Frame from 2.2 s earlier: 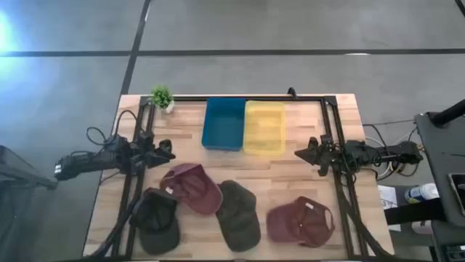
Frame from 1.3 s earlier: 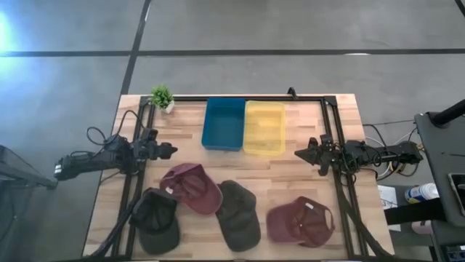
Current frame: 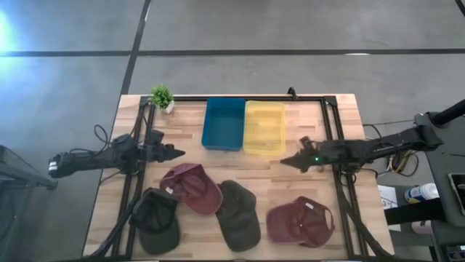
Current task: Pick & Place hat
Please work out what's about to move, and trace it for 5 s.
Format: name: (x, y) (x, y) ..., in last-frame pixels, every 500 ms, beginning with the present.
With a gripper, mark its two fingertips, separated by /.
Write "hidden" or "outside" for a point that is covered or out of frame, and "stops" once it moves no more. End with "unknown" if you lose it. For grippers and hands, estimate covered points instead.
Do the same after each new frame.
maroon baseball cap: (300, 223) (300, 223) (301, 223) (302, 224) (302, 224) (296, 220) (289, 215) (282, 211) (261, 174) (238, 138) (223, 139)
black baseball cap: (238, 215) (238, 215) (238, 215) (238, 215) (238, 215) (238, 215) (237, 214) (237, 213) (238, 208) (239, 203) (239, 203)
robot's left gripper: (188, 155)/(186, 156) (189, 146)/(188, 145) (190, 153)/(190, 152) (189, 164)/(188, 164) (197, 169)/(196, 171) (208, 185)/(208, 189) (214, 185)/(215, 188) (215, 181)/(215, 184) (222, 166)/(221, 171) (234, 152)/(237, 158) (220, 127)/(226, 131)
robot's right gripper: (280, 164)/(280, 164) (289, 191)/(290, 188) (285, 205)/(284, 198) (283, 214)/(282, 206) (280, 209)/(281, 200) (286, 214)/(285, 206) (285, 217)/(284, 213) (276, 200)/(276, 199) (281, 133)/(281, 133) (253, 130)/(253, 130) (238, 135)/(238, 135)

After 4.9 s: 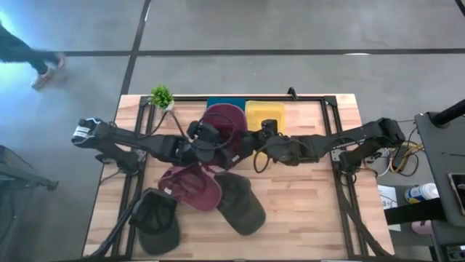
maroon baseball cap: (224, 138) (219, 143) (219, 136) (219, 129) (219, 133) (219, 144) (216, 159) (219, 167) (221, 168) (224, 165) (227, 163)
robot's left gripper: (223, 129)/(228, 134) (220, 139)/(224, 146) (207, 168)/(207, 177) (212, 163)/(215, 170) (217, 145)/(221, 151) (218, 151)/(223, 157) (216, 163)/(220, 169) (221, 165)/(225, 171) (224, 167)/(227, 173) (228, 161)/(231, 167) (232, 165)/(235, 171)
robot's right gripper: (239, 133)/(239, 133) (237, 131)/(237, 131) (239, 114)/(239, 114) (237, 116)/(237, 116) (238, 129)/(239, 129) (228, 144)/(229, 144) (227, 157)/(227, 157) (231, 172)/(234, 172) (230, 173)/(238, 169) (239, 189)/(247, 180) (233, 187)/(241, 179)

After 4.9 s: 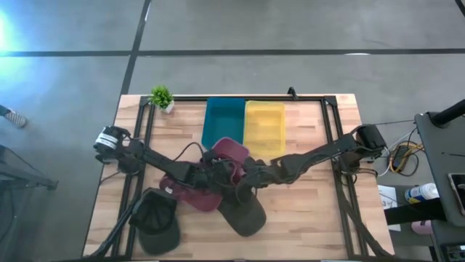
maroon baseball cap: (227, 163) (227, 163) (227, 163) (237, 166) (256, 169) (272, 178) (280, 184) (286, 181) (284, 179) (282, 178) (281, 177)
black baseball cap: (240, 205) (240, 205) (240, 205) (246, 210) (252, 214) (256, 218) (259, 222) (261, 223) (261, 221) stops
robot's left gripper: (232, 165)/(235, 171) (231, 170)/(233, 177) (217, 169)/(219, 176) (216, 164)/(219, 170) (224, 163)/(227, 169) (237, 173)/(238, 180) (263, 184)/(262, 191) (273, 195)/(272, 201) (270, 191)/(270, 198) (268, 191)/(268, 198) (265, 182)/(266, 188)
robot's right gripper: (233, 187)/(240, 178) (233, 186)/(238, 180) (240, 179)/(240, 179) (247, 185)/(247, 185) (258, 178)/(258, 178) (282, 191)/(282, 191) (286, 202)/(290, 200) (293, 200)/(300, 196) (302, 194)/(309, 188) (289, 184)/(292, 174) (285, 179)/(287, 169)

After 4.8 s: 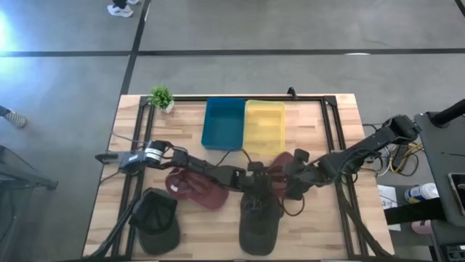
maroon baseball cap: (281, 177) (280, 176) (279, 177) (279, 177) (278, 177) (278, 177) (278, 174) (279, 173) (274, 173) (268, 171) (264, 176)
black baseball cap: (260, 218) (260, 218) (260, 218) (260, 218) (259, 217) (259, 217) (262, 210) (262, 208) (259, 208) (255, 209) (252, 211)
robot's left gripper: (268, 184)/(268, 191) (256, 174)/(257, 181) (244, 175)/(245, 181) (246, 182)/(246, 189) (256, 190)/(254, 197) (267, 185)/(266, 191) (268, 174)/(268, 180) (267, 174)/(267, 176) (265, 170)/(265, 170) (257, 167)/(257, 167) (256, 165)/(256, 165)
robot's right gripper: (284, 180)/(286, 170) (281, 180)/(282, 169) (270, 181)/(271, 171) (269, 171)/(269, 169) (270, 166)/(271, 165) (270, 169)/(270, 169) (268, 172)/(268, 172) (268, 174)/(268, 173) (274, 169)/(274, 167) (279, 155)/(282, 150) (284, 159)/(286, 155)

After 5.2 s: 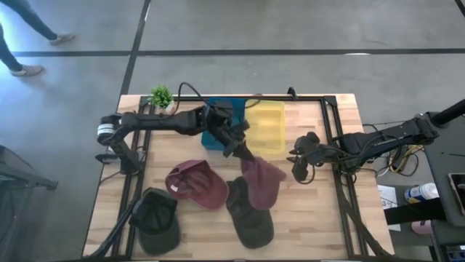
maroon baseball cap: (263, 181) (243, 148) (223, 114) (228, 111) (222, 124) stops
robot's left gripper: (254, 159)/(254, 159) (237, 116)/(237, 116) (220, 98)/(220, 98) (219, 114)/(219, 114) (218, 114)/(218, 114) (229, 108)/(229, 108) (225, 106)/(226, 108) (223, 101)/(224, 103) (200, 101)/(201, 104) (202, 107)/(203, 109) (207, 109)/(208, 111)
robot's right gripper: (287, 159)/(289, 154) (288, 159)/(290, 154) (288, 159)/(290, 154) (288, 159)/(290, 154) (288, 158)/(290, 153) (288, 160)/(290, 155) (288, 160)/(290, 155) (285, 158)/(288, 152) (259, 131)/(263, 127) (242, 117)/(246, 113) (234, 118)/(237, 113)

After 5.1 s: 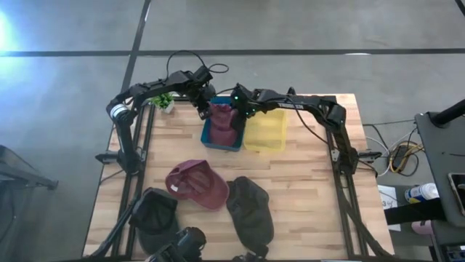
maroon baseball cap: (198, 185) (198, 185) (198, 185) (198, 185) (201, 185) (206, 186) (207, 188) (207, 191) (208, 182) (210, 172) (211, 166)
black baseball cap: (251, 212) (251, 212) (251, 212) (251, 212) (252, 212) (254, 213) (256, 214) (259, 214) (256, 206) stops
robot's left gripper: (207, 109)/(208, 110) (203, 104)/(204, 106) (193, 150)/(193, 153) (168, 165)/(169, 167) (176, 173)/(177, 175) (185, 173)/(186, 175) (188, 173)/(189, 175) (189, 164)/(189, 166) (182, 170)/(183, 172) (210, 156)/(211, 158) (207, 154)/(208, 157)
robot's right gripper: (236, 119)/(239, 114) (243, 112)/(246, 107) (252, 128)/(254, 122) (241, 165)/(242, 160) (224, 179)/(227, 173) (216, 184)/(220, 179) (226, 190)/(228, 185) (226, 185)/(226, 184) (224, 174)/(224, 174) (224, 166)/(224, 166) (224, 158)/(224, 158)

